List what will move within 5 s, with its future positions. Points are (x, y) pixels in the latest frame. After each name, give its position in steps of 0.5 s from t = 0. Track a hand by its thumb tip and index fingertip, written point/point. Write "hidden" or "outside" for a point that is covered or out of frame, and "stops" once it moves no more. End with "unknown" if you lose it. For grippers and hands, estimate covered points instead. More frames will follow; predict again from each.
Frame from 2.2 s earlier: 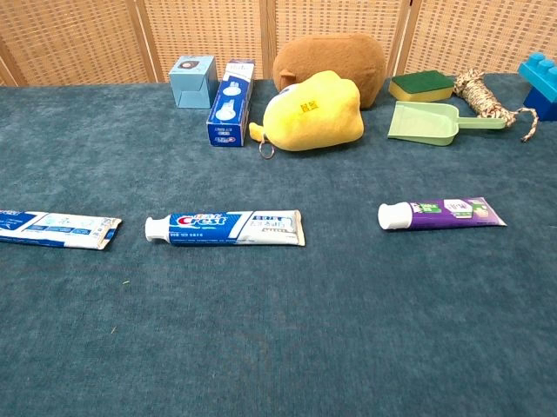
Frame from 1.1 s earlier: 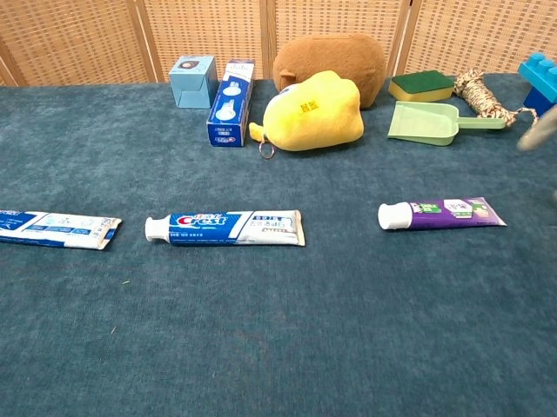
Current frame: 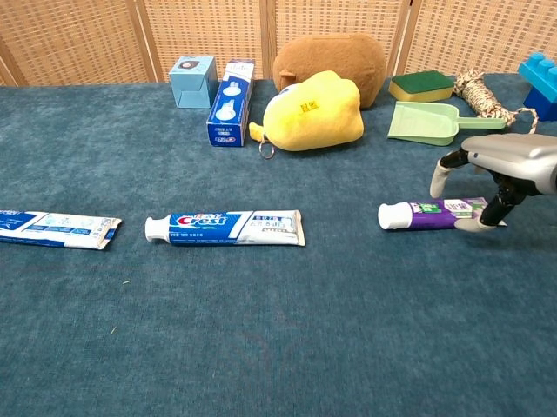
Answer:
purple toothpaste tube with white flip cap: (441, 214) (442, 215) (438, 214) (440, 203) (457, 184) (464, 166) (452, 163) (434, 158) (401, 142) (389, 135) (384, 123)
left robot hand: outside outside outside outside outside (32, 135)/(67, 79) (127, 123)/(168, 82) (216, 112)/(254, 84) (263, 118)/(307, 81) (286, 122)/(333, 80) (301, 112)/(342, 75)
right robot hand: (457, 224)/(435, 195) (451, 227)/(433, 200) (436, 221)/(426, 198) (431, 207)/(426, 185) (448, 187)/(445, 163) (457, 167)/(453, 140) (444, 163)/(440, 136) (426, 158)/(421, 132) (396, 141)/(393, 119) (382, 131)/(382, 109) (377, 117)/(382, 99)

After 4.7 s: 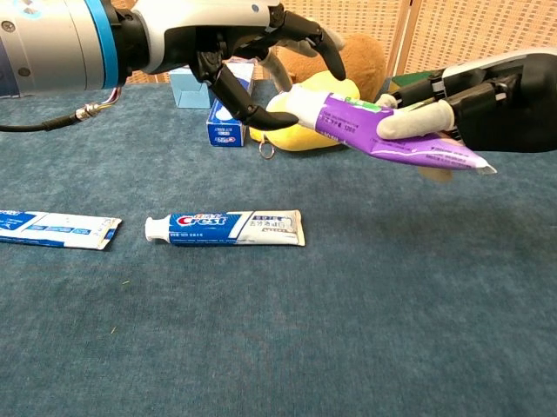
purple toothpaste tube with white flip cap: (386, 132) (383, 116) (386, 116) (394, 123) (395, 116) (396, 120) (408, 117) (428, 111) (442, 97) (448, 76) (452, 54)
left robot hand: (296, 119)/(342, 77) (305, 108)/(341, 73) (306, 100)/(339, 67) (308, 98)/(337, 72) (309, 91)/(346, 65) (311, 92)/(342, 65) (313, 92)/(335, 64) (317, 85)/(337, 55) (312, 81)/(326, 58) (306, 85)/(312, 72) (296, 97)/(307, 84)
right robot hand: (379, 129)/(380, 108) (376, 109)/(383, 93) (380, 109)/(387, 94) (388, 119)/(392, 102) (387, 108)/(393, 94) (389, 113)/(395, 98) (399, 108)/(406, 95) (417, 100)/(424, 89) (434, 85)/(439, 82) (437, 64)/(440, 68) (438, 40)/(441, 48)

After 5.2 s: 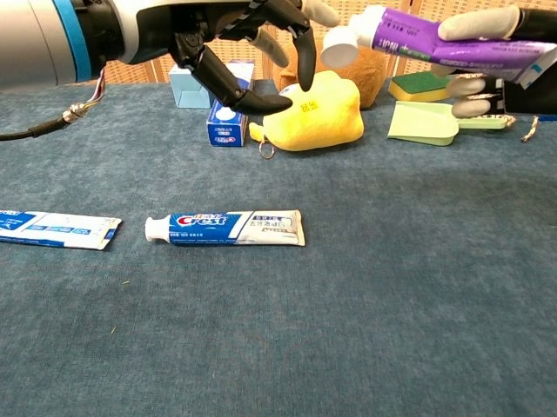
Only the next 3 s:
purple toothpaste tube with white flip cap: (453, 46) (452, 76) (448, 136) (451, 186) (470, 196) (464, 211) (461, 215)
left robot hand: (291, 103)/(305, 89) (280, 70)/(301, 49) outside outside outside outside outside
right robot hand: (440, 30)/(443, 40) (441, 64)/(442, 65) (437, 128)/(437, 113) (442, 181)/(443, 164) (478, 178)/(470, 165) (521, 153)/(497, 141) outside

